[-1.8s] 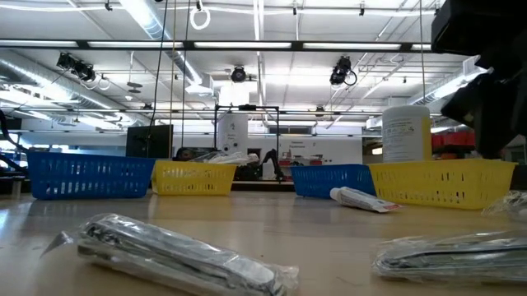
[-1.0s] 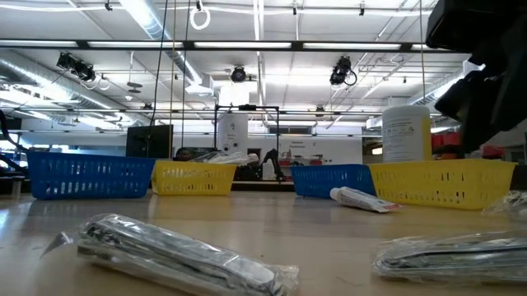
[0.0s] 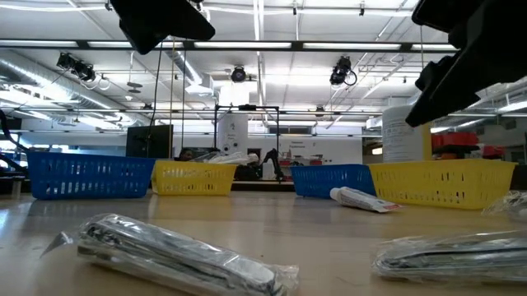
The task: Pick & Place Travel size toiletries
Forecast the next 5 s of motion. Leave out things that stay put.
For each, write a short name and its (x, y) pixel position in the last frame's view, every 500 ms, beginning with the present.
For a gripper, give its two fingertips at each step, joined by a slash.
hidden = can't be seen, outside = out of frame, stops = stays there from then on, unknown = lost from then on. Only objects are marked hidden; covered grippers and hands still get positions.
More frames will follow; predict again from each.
robot's left gripper: (209, 32)/outside (220, 24)/outside (224, 26)/outside (225, 26)/outside (228, 29)/outside (241, 43)/(249, 20) (246, 49)/(255, 30) (246, 49)/(253, 28) (247, 50)/(253, 29) (247, 50)/(254, 29) (241, 30)/(245, 5)
robot's right gripper: (432, 105)/(410, 124) (406, 103)/(390, 120) (394, 109)/(382, 121) (393, 107)/(381, 123) (407, 109)/(390, 128) outside/(508, 174) outside outside outside outside outside

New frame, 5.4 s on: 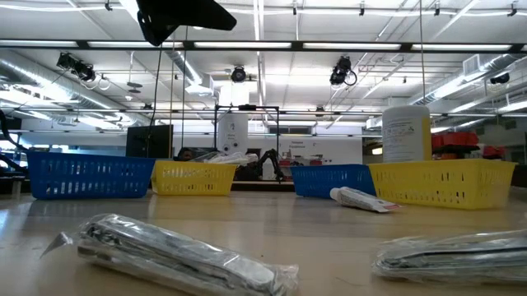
plastic-wrapped nail clipper: (459, 258) (459, 258) (461, 258) (466, 257) (460, 242) (416, 167) (433, 178) (451, 189) (455, 195) stops
robot's right gripper: outside outside outside/(515, 94) outside/(459, 211) outside/(466, 255) (441, 172)/(426, 171) (424, 117)/(425, 117) (437, 184)/(440, 182) (436, 185)/(439, 180) (401, 129)/(403, 131) (456, 93)/(440, 111)

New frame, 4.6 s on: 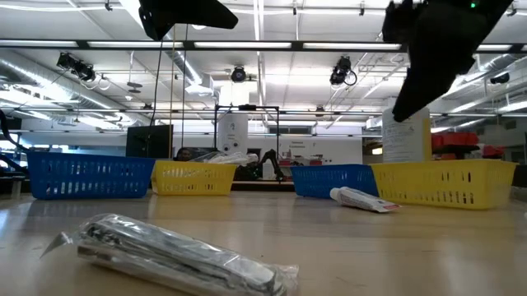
plastic-wrapped toothbrush: hidden hidden hidden hidden (520, 217) (487, 112) (350, 25) (316, 16) (299, 9) (290, 11) (281, 13)
robot's left gripper: (236, 23)/outside (231, 16)/outside (231, 17)/outside (232, 18)/outside (232, 18)/outside (233, 21)/outside (243, 8)/outside (262, 5)/outside (273, 10)/outside (282, 8)/outside outside
robot's right gripper: (396, 117)/(397, 121) (487, 90)/(462, 112) outside outside outside outside outside outside outside outside outside

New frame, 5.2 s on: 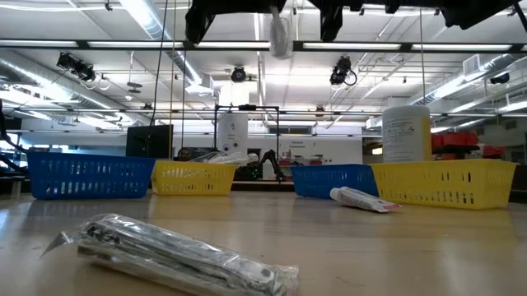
plastic-wrapped toothbrush: (278, 15) (262, 29) (246, 41) (235, 44) (229, 65) (222, 103) (214, 140) (212, 155) stops
robot's left gripper: (283, 6)/(285, 2) (266, 38)/(268, 34) (251, 60)/(253, 57) (245, 54)/(247, 52) (208, 105)/(210, 105) (194, 141)/(196, 142) (184, 156)/(189, 156) (188, 150)/(197, 152) (233, 85)/(241, 80) (217, 25)/(219, 3) (109, 27)/outside
robot's right gripper: outside (277, 17)/(276, 34) (340, 54)/(334, 70) (398, 61)/(385, 81) (442, 69)/(420, 90) (451, 104)/(429, 120) (452, 103)/(428, 121) (459, 102)/(426, 125) (425, 118)/(410, 139) (385, 140)/(381, 156) (384, 140)/(379, 157)

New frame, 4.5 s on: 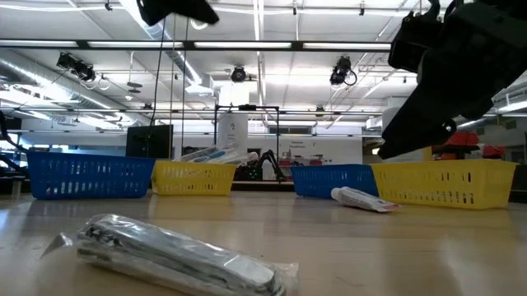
plastic-wrapped nail clipper: hidden hidden hidden hidden hidden (323, 24) (330, 17) (338, 8) (342, 5) (342, 7) (359, 29)
robot's left gripper: (217, 25)/(219, 3) (109, 27)/outside outside outside (96, 171)/(84, 170) (316, 37)/(322, 29) outside outside outside outside outside
robot's right gripper: (385, 140)/(381, 156) (384, 140)/(379, 157) (382, 140)/(379, 155) (378, 130)/(374, 149) (367, 106)/(357, 123) (368, 73)/(350, 93) (331, 12)/(325, 40) outside/(325, 19) outside/(329, 1) outside (328, 17)/(328, 22)

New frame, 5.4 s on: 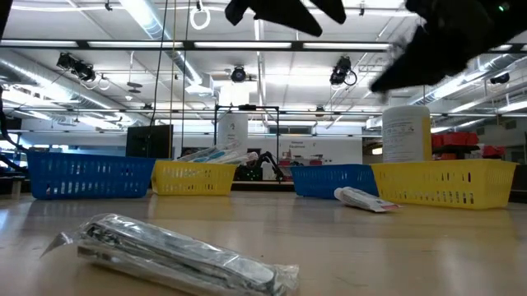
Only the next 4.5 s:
plastic-wrapped nail clipper: (455, 197) (455, 197) (455, 197) (455, 197) (455, 197) (455, 197) (452, 196) (447, 196) stops
plastic-wrapped nail clipper: (392, 71) (434, 138) (443, 178) (441, 192) (441, 192) (441, 192) (438, 192) (434, 192) stops
white toothpaste tube: (365, 199) (365, 199) (365, 199) (365, 199) (365, 199) (365, 199) (366, 198) (368, 196) (366, 175) (352, 75)
robot's left gripper: (321, 30)/(343, 18) (317, 43)/(339, 31) (316, 43)/(338, 31) (332, 42)/(351, 24) (296, 83)/(305, 62) (296, 83)/(308, 63) (297, 81)/(311, 66) (297, 81)/(310, 67) (297, 81)/(310, 66) (293, 81)/(320, 64)
robot's right gripper: (365, 84)/(365, 85) (425, 157)/(426, 158) (438, 180)/(439, 182) (406, 136)/(407, 144) (402, 76)/(390, 99) (386, 145)/(383, 161) (353, 185)/(361, 194) (342, 199)/(346, 205) (350, 184)/(351, 188) (339, 99)/(338, 106)

